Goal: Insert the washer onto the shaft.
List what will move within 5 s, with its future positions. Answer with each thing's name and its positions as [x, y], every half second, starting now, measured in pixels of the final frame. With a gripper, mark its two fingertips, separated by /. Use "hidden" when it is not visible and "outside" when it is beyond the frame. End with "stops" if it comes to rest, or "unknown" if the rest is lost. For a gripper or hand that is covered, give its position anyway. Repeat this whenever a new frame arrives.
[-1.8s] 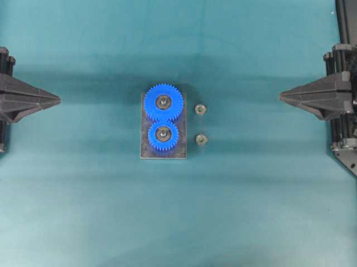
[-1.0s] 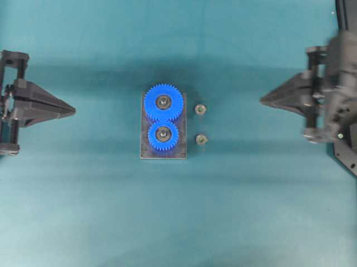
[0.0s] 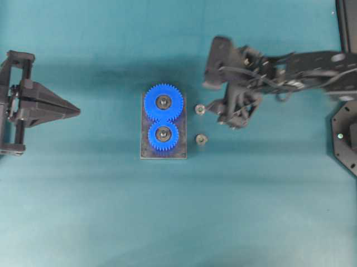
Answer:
small metal washer: [200, 110] [200, 110] [200, 110] [200, 110] [200, 110] [198, 109] [187, 103] [169, 100] [164, 101] stops
robot's left gripper: [72, 106]/[72, 108] [65, 106]/[64, 108] [64, 106]/[64, 109] [64, 106]/[64, 108] [63, 106]/[63, 108] [61, 106]/[61, 108] [52, 103]/[52, 105] stops
robot's right gripper: [206, 111]/[213, 82] [200, 122]/[204, 96] [198, 120]/[201, 99] [198, 115]/[201, 101] [198, 121]/[202, 97] [200, 116]/[201, 106] [200, 109]/[202, 98] [171, 103]/[172, 92] [163, 104]/[164, 92] [162, 105]/[163, 93] [161, 106]/[162, 95]

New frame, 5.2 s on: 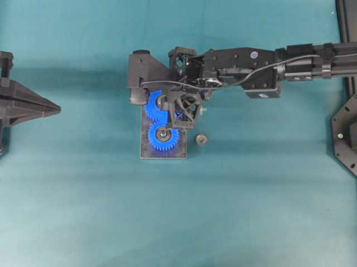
small metal washer: [201, 139] [201, 139] [201, 139] [201, 139] [201, 139] [201, 139] [198, 137] [187, 136] [171, 134] [164, 133] [163, 133]
robot's right gripper: [161, 106]/[162, 95] [161, 113]/[162, 83] [198, 133]/[198, 104] [203, 152]/[204, 124] [201, 154]/[202, 130] [201, 150]/[202, 129] [203, 143]/[203, 132] [194, 143]/[195, 131] [169, 139]/[170, 127] [164, 138]/[165, 125] [164, 139]/[164, 127]

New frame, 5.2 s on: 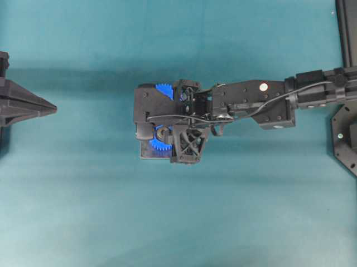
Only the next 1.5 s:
robot's right gripper: [164, 139]/[164, 127] [164, 139]/[164, 127] [162, 146]/[164, 114] [168, 141]/[169, 108]

